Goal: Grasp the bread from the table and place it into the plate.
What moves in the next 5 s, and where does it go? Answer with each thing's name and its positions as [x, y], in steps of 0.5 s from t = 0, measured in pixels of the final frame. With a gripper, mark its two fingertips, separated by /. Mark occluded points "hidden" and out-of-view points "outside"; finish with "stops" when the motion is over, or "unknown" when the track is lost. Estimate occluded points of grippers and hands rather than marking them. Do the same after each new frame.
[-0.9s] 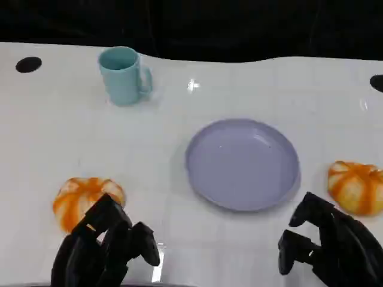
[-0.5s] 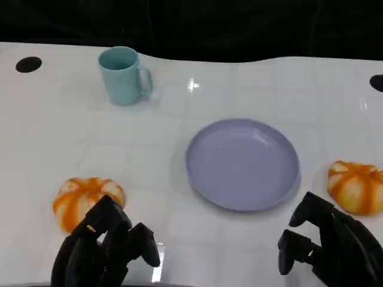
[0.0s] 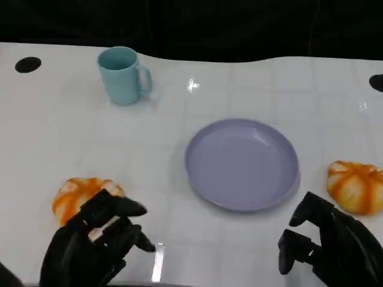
orange-striped bread bun: [89, 205] [89, 205] [89, 205] [89, 205] [90, 205] [93, 200] [102, 172] [113, 138] [161, 119] [215, 119] [234, 132]
left gripper: [153, 249]/[145, 210] [127, 247]/[129, 189] [104, 244]/[113, 171] [94, 233]/[100, 168] [91, 224]/[98, 179] [93, 214]/[102, 180] [101, 188]/[109, 157] [110, 158]/[117, 128] [155, 141]/[165, 111] [206, 140]/[217, 111] [225, 150]/[238, 122]

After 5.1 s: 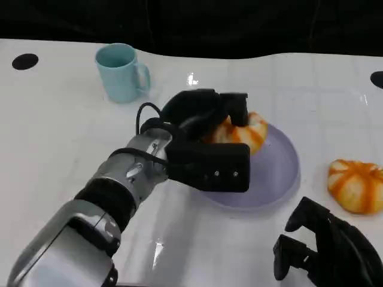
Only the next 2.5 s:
orange-striped bread bun: [236, 135] [233, 155] [224, 169] stops
left gripper: [227, 152]/[241, 124] [224, 170]/[253, 124] [221, 158]/[256, 107] [201, 179]/[217, 136] [181, 200]/[178, 165] [168, 245]/[144, 208]

